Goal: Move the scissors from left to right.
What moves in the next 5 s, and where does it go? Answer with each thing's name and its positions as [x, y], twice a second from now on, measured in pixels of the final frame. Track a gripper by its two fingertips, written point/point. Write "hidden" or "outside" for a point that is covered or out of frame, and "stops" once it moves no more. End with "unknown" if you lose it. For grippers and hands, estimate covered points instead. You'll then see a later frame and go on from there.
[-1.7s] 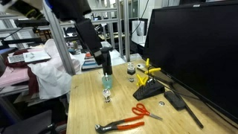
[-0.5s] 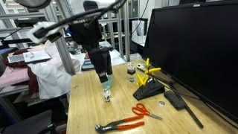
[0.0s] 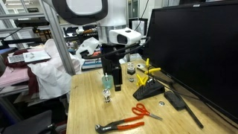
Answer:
gripper: [119, 90]/[116, 77] [119, 90]/[117, 78] [124, 107]/[126, 92] [132, 110]/[137, 96] [134, 110]/[141, 98] [135, 113]/[142, 102] [134, 115]/[141, 104] [130, 118]/[137, 107] [128, 123]/[136, 112] stops

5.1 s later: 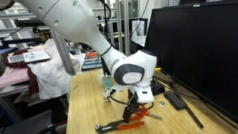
red-handled scissors: [145, 112] [141, 111] [140, 111] [139, 110] [140, 110] [140, 109] [141, 113] [144, 111] [138, 111] [122, 123] hidden
gripper: [127, 122]/[135, 111] [122, 119]/[130, 110] [122, 118]/[130, 108] [123, 118]/[130, 108] [127, 113]/[131, 108] [130, 109]/[130, 108] [131, 115]/[132, 114] [133, 114]/[134, 113] [127, 115]/[128, 113] [112, 130]/[112, 128] outside

